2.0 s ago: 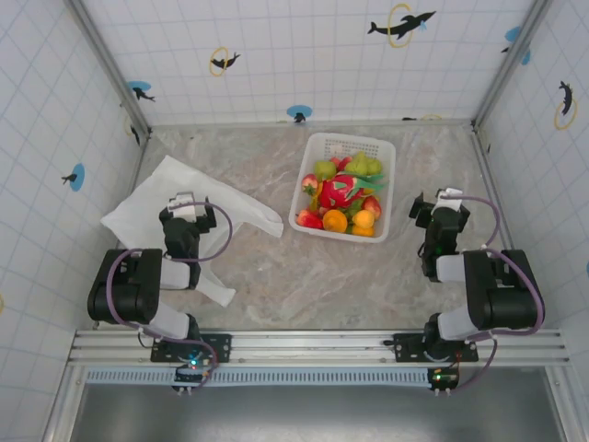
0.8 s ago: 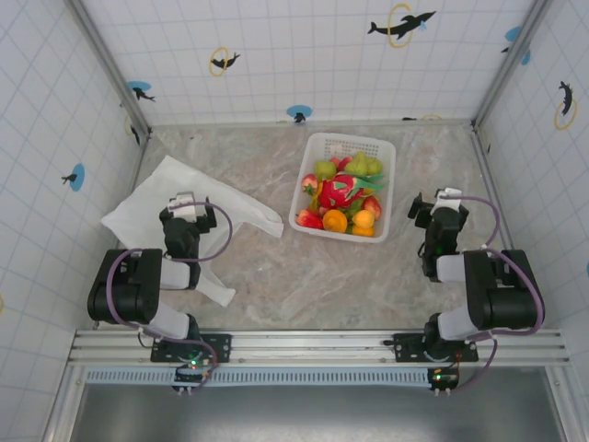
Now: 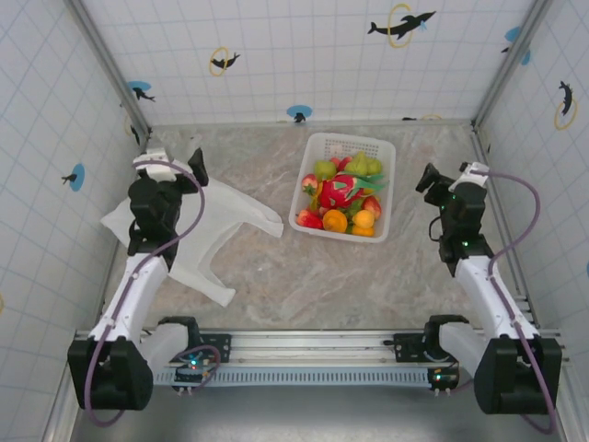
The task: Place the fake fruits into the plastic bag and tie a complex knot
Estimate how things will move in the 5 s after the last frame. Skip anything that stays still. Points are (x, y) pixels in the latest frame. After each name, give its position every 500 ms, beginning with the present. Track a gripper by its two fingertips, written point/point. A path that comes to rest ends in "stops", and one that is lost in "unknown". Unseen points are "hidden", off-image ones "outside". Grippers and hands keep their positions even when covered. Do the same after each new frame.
white basket of fake fruit: (344, 187) (344, 187) (345, 187) (345, 187) (352, 183) (373, 173) (390, 164) stops
round fake orange: (335, 221) (335, 221) (335, 221) (336, 221) (343, 217) (366, 205) (384, 195) hidden hidden (384, 195) (384, 195)
yellow-orange fruit with leaves: (363, 218) (363, 218) (363, 218) (363, 218) (371, 214) (393, 202) (410, 192) hidden hidden (410, 192) (410, 192)
robot's left gripper: (165, 154)/(199, 150) (192, 205)/(218, 196) (191, 216)/(217, 206) (189, 218)/(216, 208) (187, 218)/(214, 207) (184, 216)/(212, 205) (182, 208)/(211, 200) (175, 202)/(205, 202) (192, 221)/(218, 229) (200, 235)/(220, 243) (203, 240)/(213, 242)
robot's right gripper: (429, 166)/(461, 179) (394, 188)/(418, 203) (382, 199)/(396, 210) (382, 205)/(389, 209) (388, 204)/(391, 206) (427, 186)/(429, 188) (427, 178)/(433, 182) (445, 170)/(460, 181) (335, 180)/(355, 181) (286, 216)/(303, 214) (273, 228)/(288, 226)

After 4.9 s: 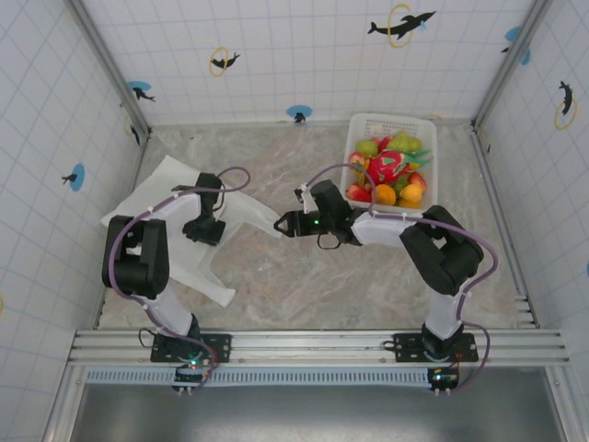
white plastic bag: (186, 224) (190, 219) (212, 206) (237, 196) (251, 192) (260, 189) (260, 187) (269, 190) (262, 205) (251, 221) (253, 218)
robot's left gripper: (201, 239)/(213, 243) (208, 238)/(209, 238) (215, 209)/(215, 209) (225, 188)/(225, 188) (238, 174)/(238, 174) (242, 175)/(242, 175) (242, 170)/(242, 170) (220, 148)/(221, 148) (237, 166)/(238, 166) (239, 171)/(240, 171) (239, 172)/(240, 171)
robot's right gripper: (275, 226)/(291, 224) (268, 226)/(284, 224) (279, 207)/(279, 207) (309, 162)/(316, 162) (315, 198)/(338, 193) (303, 168)/(322, 172) (296, 183)/(304, 185) (335, 210)/(335, 210) (337, 198)/(363, 191) (315, 216)/(344, 192) (296, 219)/(326, 199)

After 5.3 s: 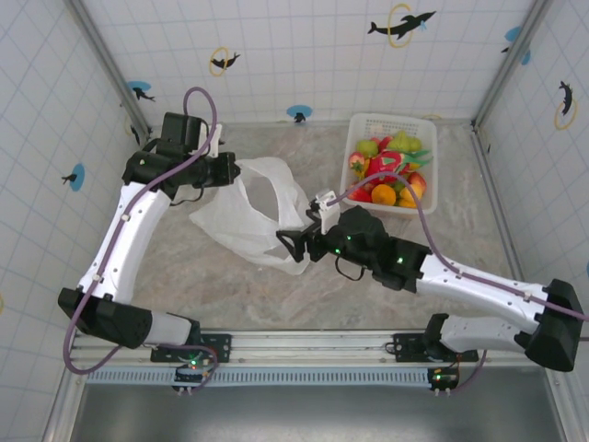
white plastic bag: (254, 216) (252, 219) (250, 223) (254, 226) (260, 220) (266, 208) (271, 215) (274, 219) (274, 222) (274, 221) (277, 217)
robot's left gripper: (239, 171)/(239, 171) (239, 172)/(239, 172) (235, 177)/(253, 178) (248, 208)/(270, 214) (249, 200)/(252, 200) (253, 196)/(253, 196) (270, 206)/(270, 207) (277, 205)/(277, 206) (283, 204)/(284, 204) (286, 203)/(287, 203) (291, 200)/(291, 200)
robot's right gripper: (279, 233)/(307, 214) (279, 222)/(279, 222) (282, 194)/(283, 193) (284, 193)/(284, 193) (292, 186)/(293, 186) (333, 173)/(333, 173) (326, 155)/(331, 154) (329, 157)/(353, 154) (348, 163)/(370, 160) (304, 186)/(320, 182) (304, 220)/(316, 216)

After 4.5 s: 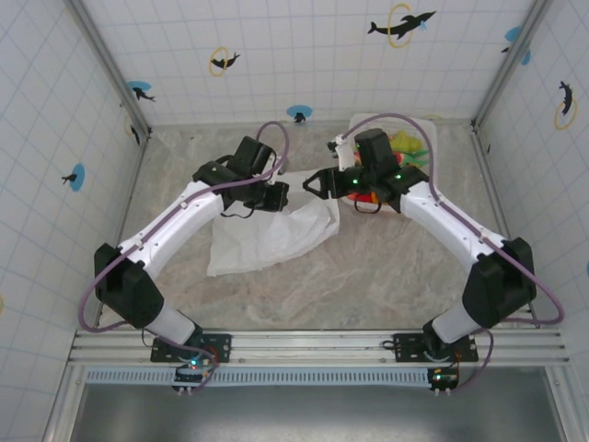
round fake orange: (384, 195) (384, 195) (384, 195) (384, 195) (384, 195) (386, 192) (390, 188) (393, 183) (380, 169) (320, 178) (312, 202)
robot's right gripper: (305, 185)/(322, 181) (304, 217)/(317, 213) (308, 263)/(322, 259) (346, 197)/(367, 194) (373, 189)/(402, 190) (370, 199)/(398, 198) (370, 196)/(396, 196) (379, 187)/(399, 188) (373, 165)/(392, 166) (300, 178)/(316, 174) (306, 217)/(322, 213)

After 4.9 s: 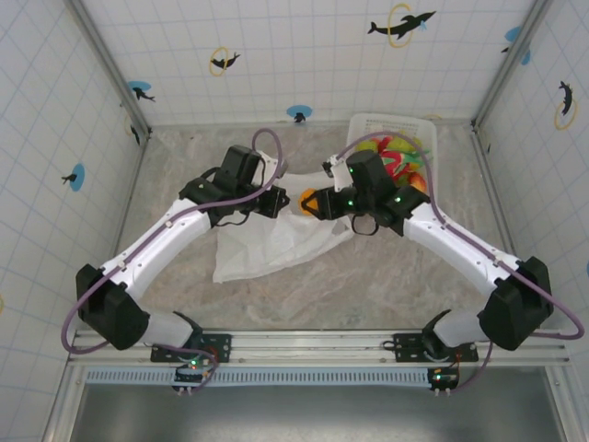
white plastic bag: (279, 227) (281, 231) (283, 234) (285, 232) (288, 227) (280, 226) (267, 226) (260, 232) (256, 231) stops
round fake orange: (311, 202) (316, 205) (320, 209) (326, 209) (331, 208) (307, 213) hidden hidden hidden hidden hidden
robot's left gripper: (288, 201)/(288, 202) (297, 208)/(297, 208) (307, 210)/(307, 211) (319, 203)/(319, 203) (321, 209)/(321, 209) (295, 207)/(295, 208) (290, 207)/(290, 207) (277, 209)/(277, 209) (262, 208)/(262, 208) stops
robot's right gripper: (303, 204)/(318, 200) (303, 225)/(318, 222) (302, 205)/(314, 203) (316, 204)/(328, 201) (317, 210)/(330, 207) (294, 219)/(307, 215) (276, 211)/(291, 207) (267, 211)/(283, 208) (277, 198)/(298, 194) (316, 221)/(337, 213) (300, 250)/(310, 243)

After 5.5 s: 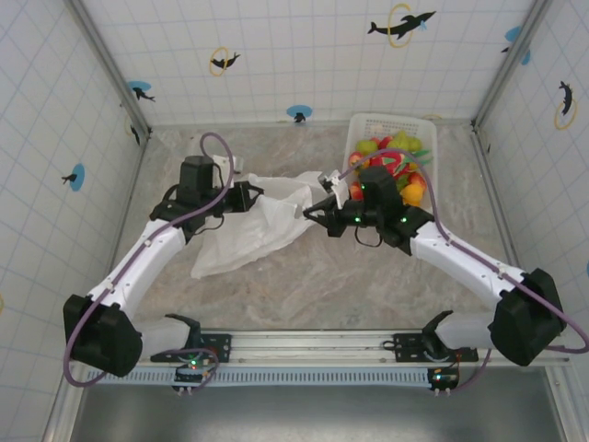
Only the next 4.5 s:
white plastic bag: (258, 223) (261, 224) (265, 224) stops
yellow-orange fruit with leaves: (410, 192) hidden hidden hidden (410, 192) (411, 190) (410, 176) (390, 174) (338, 190) (311, 204)
robot's left gripper: (262, 192)/(262, 192) (263, 190)/(264, 190) (266, 196)/(266, 196) (269, 199)/(269, 199) stops
robot's right gripper: (304, 214)/(305, 213) (314, 237)/(318, 231) (342, 221)/(357, 210) (399, 193)/(427, 195) (398, 197)/(425, 199) (401, 192)/(418, 194) (411, 174)/(429, 176) (399, 168)/(416, 169) (325, 199)/(339, 193) (306, 207)/(320, 200)

